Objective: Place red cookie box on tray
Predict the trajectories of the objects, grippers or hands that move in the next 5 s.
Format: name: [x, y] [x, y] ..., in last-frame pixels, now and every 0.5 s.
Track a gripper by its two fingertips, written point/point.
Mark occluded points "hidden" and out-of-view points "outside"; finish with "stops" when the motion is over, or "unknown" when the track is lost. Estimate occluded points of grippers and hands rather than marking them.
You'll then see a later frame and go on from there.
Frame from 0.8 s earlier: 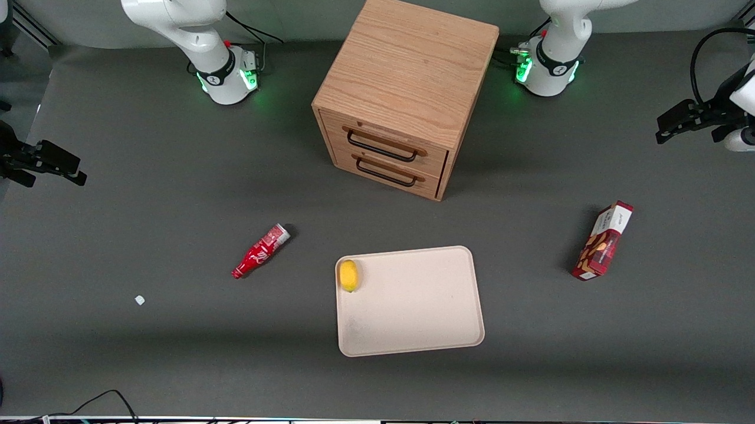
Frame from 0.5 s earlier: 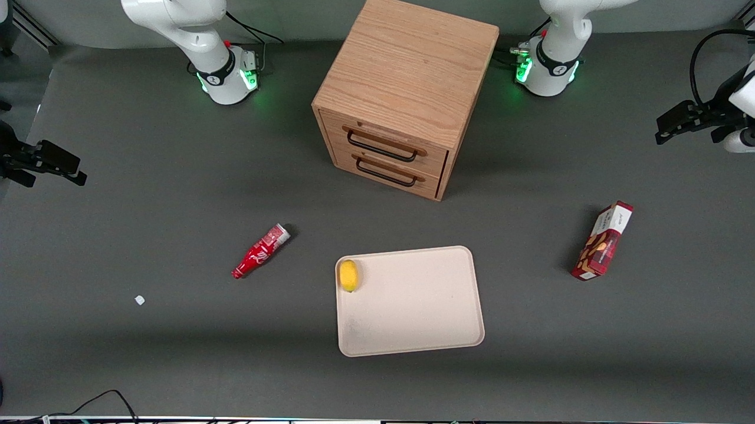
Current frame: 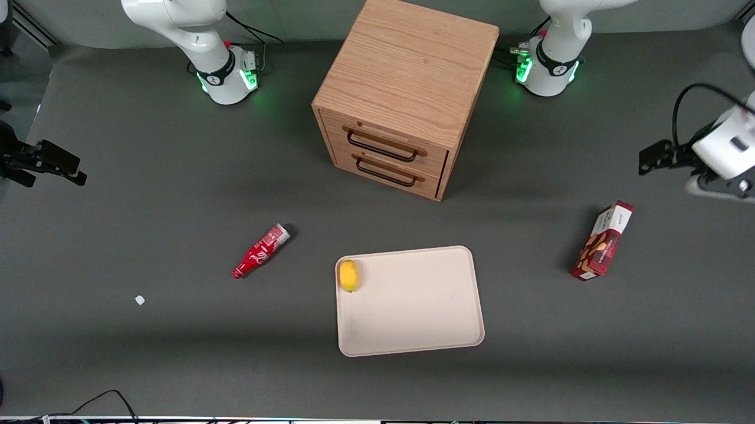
red cookie box: [603, 240] [603, 240] [603, 240] [603, 240] [602, 240] [623, 239] [636, 233] [579, 248] [506, 273] [488, 278] [474, 283]
gripper: [642, 171]/[691, 176] [616, 217]/[657, 227] [598, 229]/[634, 241] [588, 234]/[621, 246] [595, 239]/[607, 243] [618, 241]/[624, 243] [636, 235]/[644, 237] [575, 251]/[583, 251] [501, 277]/[507, 276] [468, 289]/[474, 288] [463, 287]/[469, 286]

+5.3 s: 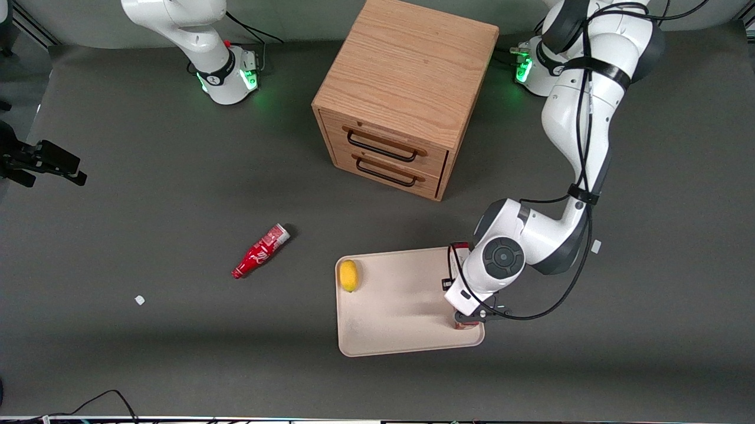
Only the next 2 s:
gripper: [461, 288]/[467, 287] [456, 294]/[484, 292] [487, 298]/[524, 291] [589, 239]/[633, 233] [646, 177]/[697, 175]

